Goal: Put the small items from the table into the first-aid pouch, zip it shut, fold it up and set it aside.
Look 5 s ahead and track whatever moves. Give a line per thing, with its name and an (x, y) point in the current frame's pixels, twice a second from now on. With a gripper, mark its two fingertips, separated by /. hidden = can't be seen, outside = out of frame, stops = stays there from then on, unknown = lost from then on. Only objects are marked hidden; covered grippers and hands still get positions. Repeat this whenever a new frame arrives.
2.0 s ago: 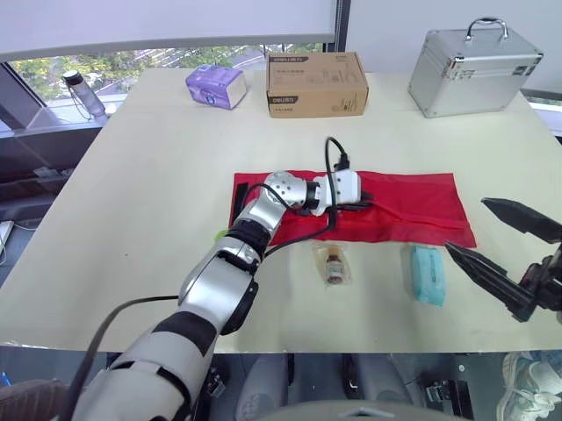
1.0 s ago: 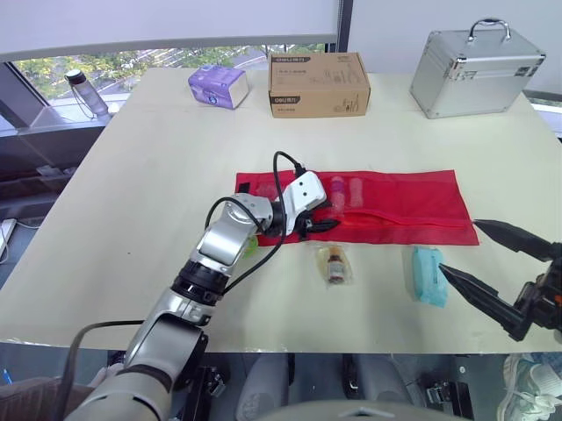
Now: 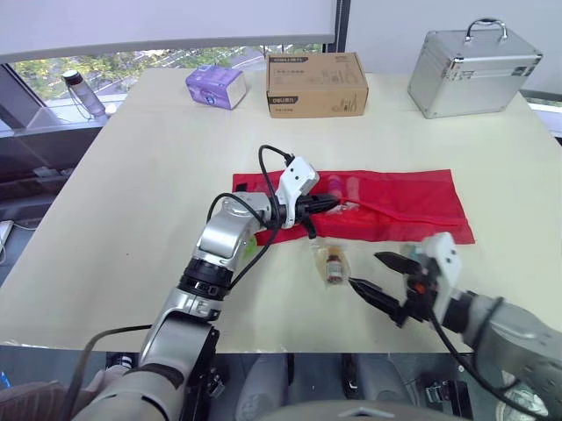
red first-aid pouch: (350, 206) (350, 206) (351, 206) (352, 206) (351, 206) (343, 208) (336, 208) (332, 209) stops
brown vial in a plastic bag: (333, 263) (332, 262) (348, 245) (364, 228) (372, 218) (370, 212) (367, 205) (362, 207) (360, 208) (358, 208) (353, 199)
green ring zipper pull: (238, 245) (238, 245) (240, 247) (242, 249) (242, 254) (246, 275) (248, 284) (251, 291) stops
left gripper: (341, 202)/(338, 198) (342, 201)/(339, 197) (343, 201)/(341, 198) (345, 202)/(343, 198) (345, 204)/(343, 201) (343, 212)/(341, 209) (340, 215)/(337, 211) stops
right gripper: (348, 279)/(373, 254) (319, 271)/(344, 253) (337, 253)/(355, 241) (355, 235)/(365, 228) (366, 221)/(372, 216) (365, 213)/(371, 209) (363, 204)/(369, 199) (353, 215)/(372, 199) (360, 217)/(372, 208) (365, 215)/(369, 212) (360, 208)/(364, 205)

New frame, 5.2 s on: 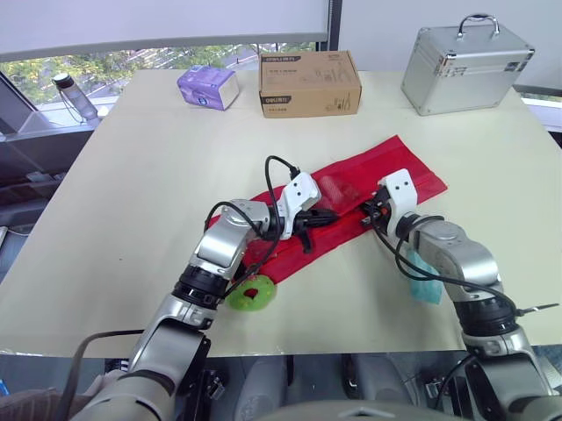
red first-aid pouch: (328, 210) (332, 212) (313, 219) (293, 199) stops
brown vial in a plastic bag: (350, 194) (350, 193) (328, 200) (307, 185) (306, 184) (306, 184) (306, 183) (307, 183) stops
light blue packet: (425, 273) (431, 277) (425, 273) (427, 274) (426, 274) (426, 274) (426, 274) (426, 274) (427, 274) (397, 235) (378, 229)
green ring zipper pull: (250, 292) (249, 294) (201, 277) (172, 224) stops
left gripper: (340, 217)/(337, 213) (340, 221)/(337, 218) (314, 224)/(311, 216) (313, 210)/(310, 192) (353, 229)/(346, 210) (361, 221)/(354, 205) (366, 207)/(362, 200) (368, 202)/(366, 198) (369, 203)/(366, 200) (373, 205)/(370, 201) (373, 208)/(371, 204)
right gripper: (358, 205)/(363, 202) (369, 212)/(378, 204) (433, 251)/(455, 210) (457, 273)/(481, 225) (474, 272)/(502, 226) (476, 276)/(508, 232) (445, 273)/(474, 240) (429, 271)/(451, 251) (423, 269)/(436, 264) (396, 231)/(405, 229) (376, 225)/(384, 222)

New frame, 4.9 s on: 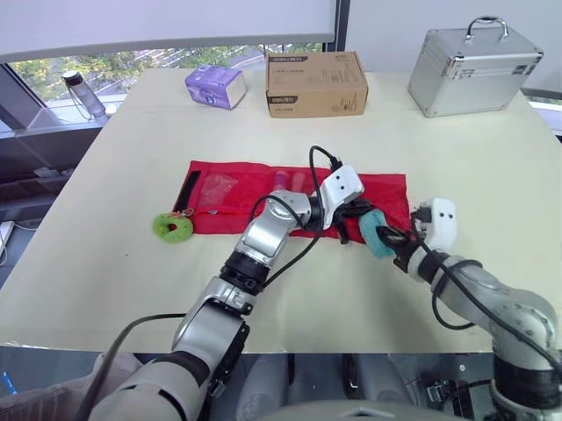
red first-aid pouch: (294, 201) (294, 202) (296, 209) (294, 211) (292, 212) (294, 212) (296, 211) (322, 213) (366, 216) (411, 219) (420, 222)
brown vial in a plastic bag: (310, 186) (310, 187) (313, 190) (312, 190) hidden (314, 201) (314, 201) (338, 202) (381, 205) (424, 208) (435, 211)
light blue packet: (378, 232) (378, 217) (380, 210) (378, 207) (374, 198) (375, 195) (376, 194) (400, 197) (444, 202) (488, 208) (501, 214)
green ring zipper pull: (173, 227) (173, 227) (177, 249) (175, 253) (171, 255) (173, 254) (175, 253) (202, 253) (248, 253) (295, 253) (302, 252)
left gripper: (373, 207)/(371, 203) (374, 210)/(371, 206) (376, 210)/(374, 207) (375, 212)/(372, 206) (369, 225)/(364, 207) (313, 257)/(304, 225) (266, 271)/(256, 230) (268, 251)/(257, 215) (273, 229)/(256, 205) (277, 208)/(256, 196) (305, 212)/(292, 213)
right gripper: (376, 228)/(384, 225) (377, 213)/(383, 210) (385, 222)/(400, 219) (383, 233)/(391, 229) (387, 241)/(411, 230) (400, 226)/(415, 222) (389, 210)/(393, 213) (409, 215)/(417, 209) (446, 225)/(462, 203) (483, 235)/(506, 196) (421, 261)/(437, 207)

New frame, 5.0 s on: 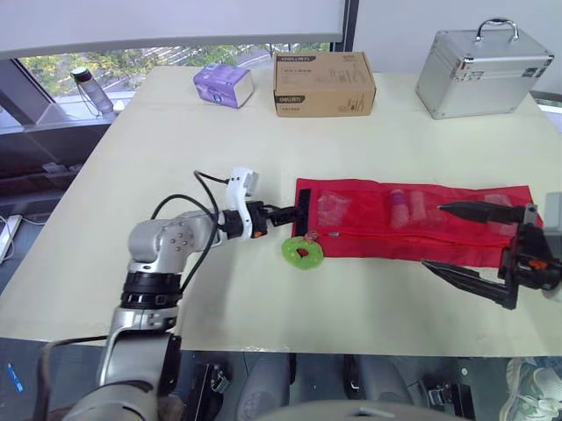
red first-aid pouch: (420, 222) (422, 222) (427, 221) (427, 219) (421, 218) (391, 216) (379, 214) (378, 215) (376, 215) (374, 215) (370, 214)
brown vial in a plastic bag: (435, 211) (436, 211) (440, 209) (440, 209) (434, 208) (407, 208) (395, 206) (393, 206) (392, 206) (390, 206) (385, 205)
light blue packet: (501, 214) (501, 215) (503, 215) (503, 213) (498, 212) (475, 210) (463, 209) (461, 209) (459, 208) (457, 208) (450, 203)
green ring zipper pull: (302, 252) (306, 255) (312, 255) (315, 253) (349, 253) (503, 257) (534, 253) (532, 247) (530, 245) (527, 243) (521, 239)
left gripper: (305, 212)/(292, 213) (326, 207)/(322, 209) (325, 211)/(321, 213) (327, 210)/(323, 212) (321, 210)/(318, 213) (289, 212)/(286, 215) (276, 212)/(273, 215) (250, 173)/(228, 179) (305, 214)/(292, 181) (318, 250)/(312, 203) (318, 258)/(311, 211)
right gripper: (421, 261)/(437, 207) (411, 272)/(429, 216) (350, 269)/(366, 230) (319, 260)/(334, 241) (356, 253)/(361, 250) (514, 258)/(518, 254) (546, 252)/(550, 249) (552, 230)/(559, 234) (488, 257)/(515, 257) (462, 252)/(471, 251) (455, 225)/(459, 229)

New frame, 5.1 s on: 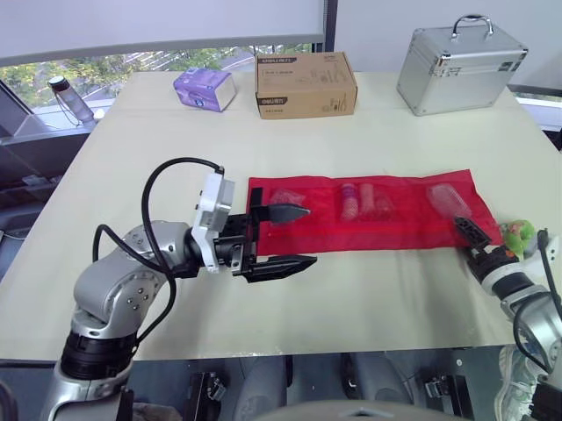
red first-aid pouch: (369, 214) (375, 214) (378, 207) (326, 214) (324, 213) (328, 213) (332, 213) (331, 215) (323, 218) (317, 217) (312, 212)
light blue packet: (449, 202) (452, 199) (441, 176) hidden hidden hidden hidden hidden hidden hidden hidden
green ring zipper pull: (519, 239) (515, 233) (515, 187) (369, 225) (351, 219) (354, 213) (359, 213) (358, 216) (351, 219) (338, 224) (321, 229)
left gripper: (318, 259)/(311, 211) (314, 257)/(306, 210) (314, 246)/(305, 201) (306, 239)/(292, 199) (293, 238)/(278, 202) (258, 237)/(241, 217) (256, 229)/(240, 230) (269, 228)/(261, 231) (259, 239)/(254, 242) (260, 232)/(256, 233) (269, 211)/(265, 211)
right gripper: (454, 218)/(458, 224) (454, 223)/(458, 227) (437, 212)/(443, 213) (381, 246)/(385, 242) (389, 252)/(403, 222) (414, 253)/(427, 197) (418, 259)/(423, 192) (411, 257)/(417, 193) (399, 244)/(410, 186) (376, 235)/(386, 190) (346, 226)/(353, 202)

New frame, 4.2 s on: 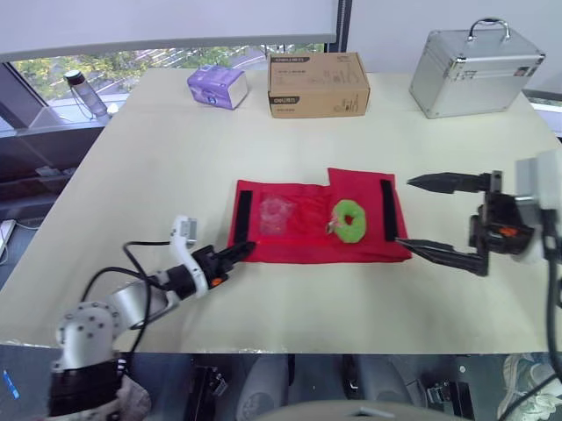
red first-aid pouch: (320, 219) (315, 215) (309, 211) (314, 209) (329, 212) (330, 215) (329, 216) (329, 218) (332, 217) (326, 217) (338, 210)
green ring zipper pull: (349, 221) (331, 226) (314, 230) (306, 235) (313, 239) (313, 240) (311, 241) (312, 241) (316, 239) (308, 243) (316, 235)
left gripper: (256, 244)/(251, 246) (264, 224)/(260, 224) (272, 203)/(268, 202) (298, 201)/(295, 199) (343, 226)/(340, 223) (353, 244)/(350, 240) (324, 235)/(314, 214) (290, 231)/(277, 196) (253, 240)/(244, 202) (264, 239)/(254, 200) (278, 242)/(267, 201)
right gripper: (394, 239)/(407, 182) (364, 231)/(373, 195) (334, 223)/(339, 207) (318, 219)/(321, 215) (336, 218)/(338, 214) (398, 208)/(401, 205) (368, 207)/(372, 205) (344, 213)/(350, 206) (347, 232)/(362, 210) (356, 211)/(374, 208) (354, 213)/(359, 216)

